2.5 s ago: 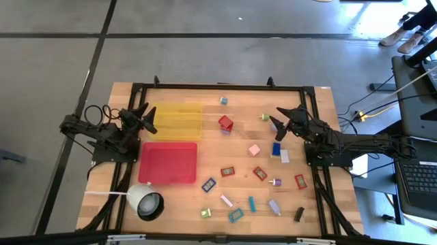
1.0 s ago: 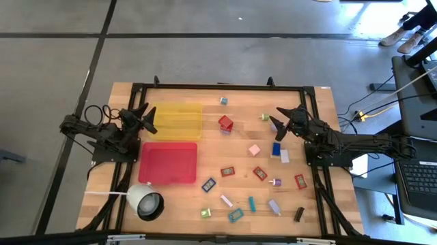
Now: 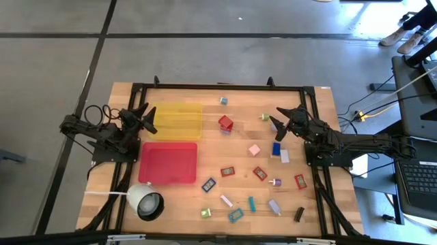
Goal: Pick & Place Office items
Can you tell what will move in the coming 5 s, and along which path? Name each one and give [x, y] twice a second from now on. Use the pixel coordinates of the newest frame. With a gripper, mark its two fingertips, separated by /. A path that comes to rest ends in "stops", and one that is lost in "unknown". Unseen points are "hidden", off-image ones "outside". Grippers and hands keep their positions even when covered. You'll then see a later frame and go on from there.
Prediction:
robot's left gripper: [149, 103]/[156, 107] [156, 107]/[161, 113] [152, 103]/[159, 111] [157, 94]/[166, 104] [187, 92]/[195, 103] [214, 106]/[215, 119] [228, 113]/[227, 124] [229, 112]/[228, 124] [229, 112]/[228, 126] [227, 114]/[225, 128] [226, 115]/[225, 129]

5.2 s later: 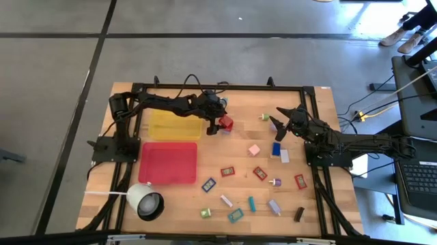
red block: [225, 121] [227, 121] [228, 114] [219, 103] [201, 97] [187, 112] [186, 118] [185, 122] stops
robot's left gripper: [227, 114]/[226, 128] [227, 116]/[227, 126] [228, 113]/[229, 121] [217, 96]/[221, 104] [194, 94]/[201, 101] [180, 111]/[187, 117] [181, 118]/[188, 123] [179, 120]/[186, 125] [186, 113]/[193, 120] [210, 97]/[216, 107] [228, 115]/[228, 128]

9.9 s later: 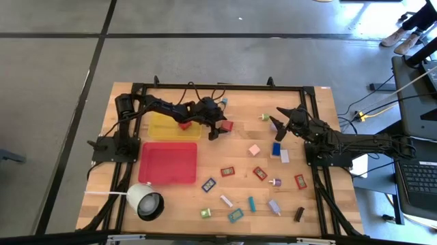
red block: [227, 126] [227, 126] [229, 121] [219, 119] [202, 118] [185, 118] [181, 118] [175, 114] hidden hidden hidden
robot's left gripper: [227, 121]/[227, 132] [227, 122]/[227, 130] [231, 120]/[231, 128] [223, 114]/[223, 122] [199, 112]/[202, 120] [180, 114]/[186, 120] [178, 115]/[184, 121] [184, 105]/[191, 113] [197, 109]/[202, 119] [217, 113]/[222, 122] [222, 120]/[229, 128]

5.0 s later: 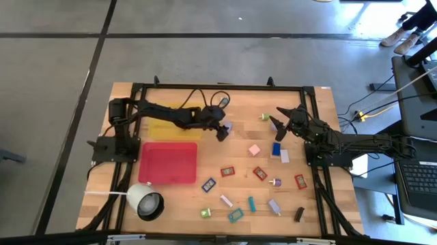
lavender block: [226, 128] [226, 128] [226, 128] [226, 128] [226, 128] [224, 129] [223, 129] [223, 128] [212, 120] hidden hidden
robot's left gripper: [222, 120]/[229, 128] [218, 117]/[227, 123] [224, 119]/[232, 126] [215, 120]/[224, 127] [222, 119]/[230, 128] [217, 118]/[229, 127] [218, 121]/[227, 130] [222, 123]/[227, 129] [205, 106]/[211, 113] [177, 114]/[184, 120] [179, 118]/[186, 122]

